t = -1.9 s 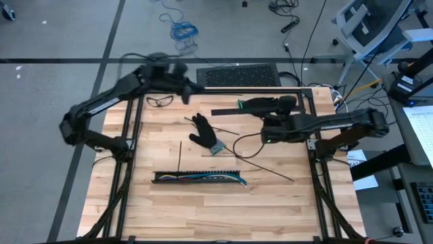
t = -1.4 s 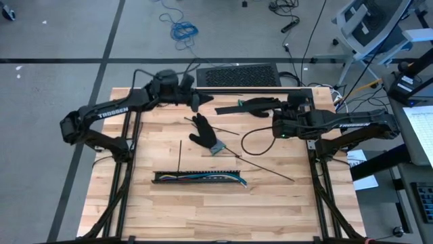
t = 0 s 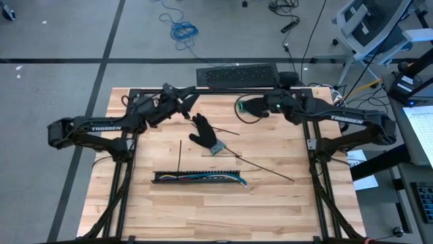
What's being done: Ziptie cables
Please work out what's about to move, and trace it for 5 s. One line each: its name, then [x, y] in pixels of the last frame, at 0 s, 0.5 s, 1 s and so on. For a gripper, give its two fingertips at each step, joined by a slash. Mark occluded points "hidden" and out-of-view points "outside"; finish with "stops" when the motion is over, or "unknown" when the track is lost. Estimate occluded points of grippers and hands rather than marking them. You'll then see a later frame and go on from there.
flat black duct cover: [237, 90] [235, 84] [234, 83] [234, 85] [234, 91] [234, 94] [234, 95] [234, 93] [234, 93] [239, 118] [222, 120]
robot's left gripper: [199, 93]/[195, 86] [194, 88]/[190, 81] [194, 89]/[190, 82] [197, 95]/[193, 87] [201, 102]/[196, 94] [203, 109]/[200, 102] [203, 108]/[203, 108] [203, 108]/[203, 108] [201, 102]/[201, 102] [206, 116]/[206, 116] [183, 135]/[183, 135]
robot's right gripper: [277, 82]/[277, 82] [265, 73]/[265, 73] [262, 76]/[262, 76] [261, 77]/[261, 77] [258, 81]/[258, 81] [258, 84]/[258, 83] [258, 83]/[258, 83] [255, 89]/[256, 86] [255, 95]/[256, 92] [268, 85]/[270, 83] [317, 67]/[321, 66]

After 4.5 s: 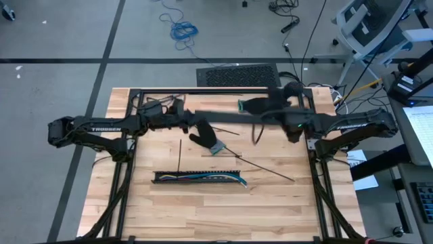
flat black duct cover: [239, 118] [222, 120] [204, 122] [198, 124] [199, 126] [198, 123] stops
black slotted cable duct: [196, 177] [196, 177] [196, 177] [196, 177] [196, 177] [196, 177] [196, 177] [198, 173] [203, 167] [211, 169] [214, 171]
bundle of coloured cables: [202, 178] [202, 178] [202, 178] [202, 178] [202, 178] [202, 178] [202, 178] [204, 174] [209, 168] [216, 170] [220, 171]
black zip tie: [179, 160] [179, 159] [179, 157] [179, 158] [179, 160] [179, 160] [179, 160] [183, 154] [190, 146] [196, 150] [199, 153]
robot's left gripper: [206, 116]/[206, 116] [183, 135]/[183, 135] [174, 139]/[175, 139] [169, 129]/[169, 129] [168, 130]/[168, 130] [168, 128]/[168, 128] stops
robot's right gripper: [268, 85]/[270, 83] [317, 67]/[321, 66] [285, 83]/[289, 80] [244, 158]/[245, 156] [230, 177]/[233, 172] [234, 174]/[237, 167] [235, 174]/[237, 167] [235, 171]/[236, 170] [242, 170]/[243, 169] [253, 166]/[253, 165] [254, 165]/[254, 164]

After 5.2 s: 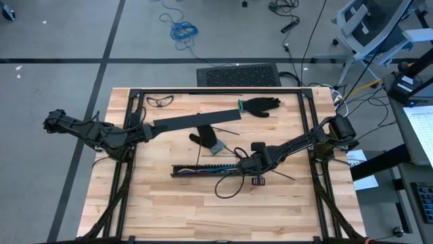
flat black duct cover: [198, 120] [199, 125] [206, 143] [213, 150] [213, 159] [212, 168] [215, 168] [218, 165] [219, 165] [219, 163] [218, 159]
black zip tie: [199, 153] [199, 153] [199, 158] [199, 161] [200, 171] [202, 181] [204, 180] [205, 176] [205, 176] [205, 175] [205, 172]
long black zip tie: [260, 165] [260, 165] [260, 165] [260, 165] [260, 165] [260, 164] [260, 162] [260, 161] [260, 161] [260, 156] [260, 150]
robot's left gripper: [169, 126]/[169, 126] [169, 128]/[169, 128] [171, 143]/[171, 143] [186, 152]/[186, 152] [179, 169]/[179, 169] [178, 171]/[178, 171] [182, 171]/[182, 171] [185, 165]/[185, 165] [188, 167]/[188, 167] [187, 166]/[187, 166] [187, 161]/[187, 161]
robot's right gripper: [254, 166]/[254, 163] [255, 168]/[255, 160] [270, 157]/[271, 149] [280, 137]/[285, 130] [283, 136]/[287, 129] [281, 137]/[285, 131] [280, 137]/[285, 131] [280, 137]/[285, 131] [280, 138]/[285, 131] [280, 138]/[285, 131] [274, 140]/[279, 134]

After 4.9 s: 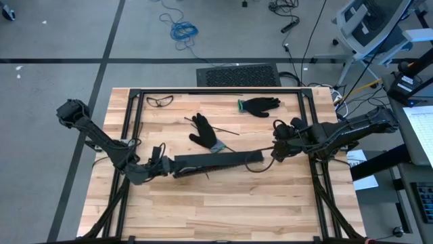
black zip tie: [205, 171] [205, 174] [206, 176] [206, 178] [206, 180] [204, 181] [205, 179] stops
robot's left gripper: [187, 162]/[187, 162] [184, 162]/[184, 162] [185, 168]/[185, 168] [186, 169]/[186, 169] stops

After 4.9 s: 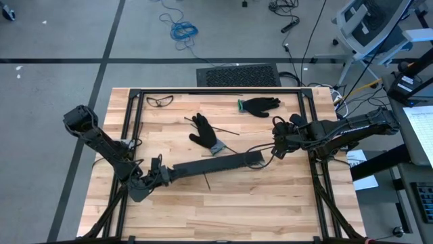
robot's right gripper: [274, 137]/[279, 130] [274, 137]/[279, 130] [265, 143]/[268, 136] [256, 155]/[258, 150] [253, 157]/[256, 152] stops

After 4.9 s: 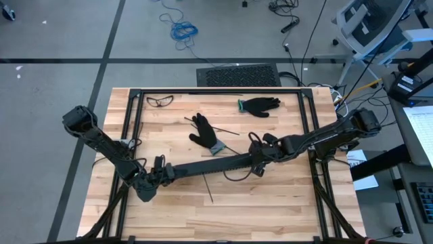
black zip tie: [207, 184] [205, 183] [204, 182] [204, 181] [204, 180] [205, 180] [206, 176] [206, 169] [206, 175] stops
robot's right gripper: [252, 158]/[254, 153] [254, 156]/[256, 151] [257, 153]/[259, 148] [265, 144]/[268, 139] [265, 143]/[268, 138] [265, 142]/[268, 138] [265, 143]/[268, 138] [266, 142]/[269, 138] stops

